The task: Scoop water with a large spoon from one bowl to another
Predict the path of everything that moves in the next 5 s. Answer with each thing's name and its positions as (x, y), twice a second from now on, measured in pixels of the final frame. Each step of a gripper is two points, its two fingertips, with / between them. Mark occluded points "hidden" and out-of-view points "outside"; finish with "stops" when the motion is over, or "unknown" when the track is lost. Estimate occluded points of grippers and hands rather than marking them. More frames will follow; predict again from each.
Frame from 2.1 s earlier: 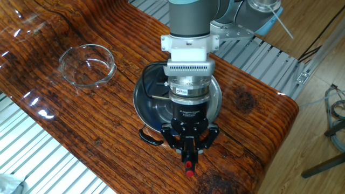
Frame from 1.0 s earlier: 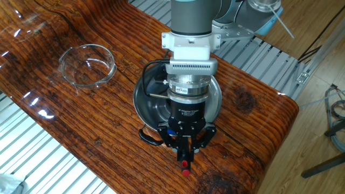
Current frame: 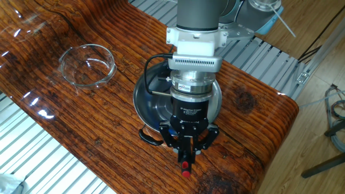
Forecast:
black ladle with red tip: (184, 134) (186, 135) (187, 135) (186, 134) (180, 133) (176, 133) stops
gripper: (187, 158)/(187, 158) (190, 160)/(190, 160) (193, 159)/(193, 159) (192, 158)/(191, 158) (183, 155)/(182, 155) (176, 156)/(175, 156) (174, 159)/(172, 159) (178, 160)/(171, 159) (180, 158)/(170, 157) (182, 157)/(169, 156) (182, 157)/(166, 155)

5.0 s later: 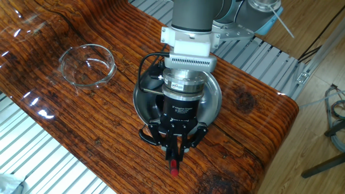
gripper: (182, 157)/(167, 155) (182, 156)/(165, 154) (180, 144)/(164, 142) (185, 136)/(168, 134) (190, 135)/(174, 133) (191, 134)/(174, 131) (188, 134)/(171, 132) (183, 133)/(172, 131) (185, 137)/(170, 133) stops

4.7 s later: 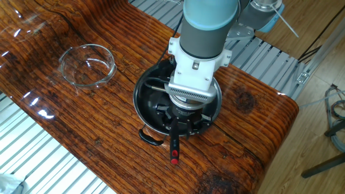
gripper: (188, 136)/(172, 132) (184, 138)/(168, 135) (180, 144)/(164, 140) (178, 147)/(162, 144) (178, 147)/(162, 144) (179, 149)/(163, 145) (178, 150)/(163, 146) (176, 150)/(163, 147) (172, 149)/(168, 148) (169, 150)/(168, 150) (166, 149)/(165, 149)

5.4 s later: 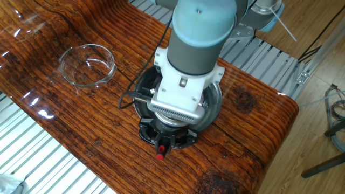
black ladle with red tip: (171, 124) (169, 122) (170, 118) (170, 114) (171, 110) (172, 107) stops
gripper: (164, 146)/(163, 146) (161, 145)/(160, 144) (161, 138)/(160, 137) (163, 129)/(162, 129) (166, 122)/(165, 121) (168, 113)/(168, 113) (169, 111)/(169, 110) (168, 113)/(167, 113) (166, 118)/(166, 118) (166, 120)/(165, 120) (168, 118)/(167, 118)

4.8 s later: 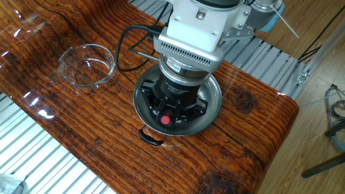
black ladle with red tip: (171, 108) (174, 105) (175, 96) (173, 85) (168, 75) (159, 66) (150, 62) (151, 63) (152, 63) (152, 63) (149, 65)
gripper: (167, 120)/(166, 120) (170, 115)/(169, 115) (174, 103)/(174, 103) (173, 89)/(172, 88) (169, 78)/(169, 77) (160, 66)/(160, 66) (148, 60)/(148, 60) (147, 60)/(146, 60) (148, 60)/(148, 60) (147, 59)/(147, 58) (141, 60)/(141, 60)

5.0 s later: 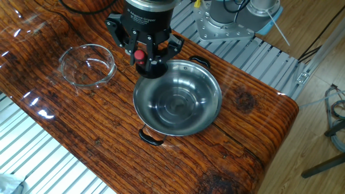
black ladle with red tip: (149, 65) (142, 64) (120, 60) (99, 60) (84, 62) (80, 64) (78, 66) (77, 68) (76, 66) (67, 63) (57, 61)
gripper: (141, 60)/(141, 60) (136, 60)/(135, 60) (113, 57)/(112, 57) (91, 56)/(90, 56) (73, 58)/(73, 58) (64, 61)/(64, 61) (64, 62)/(63, 62) (65, 63)/(65, 63) (65, 60)/(65, 60) (58, 58)/(57, 58) (45, 56)/(45, 55)

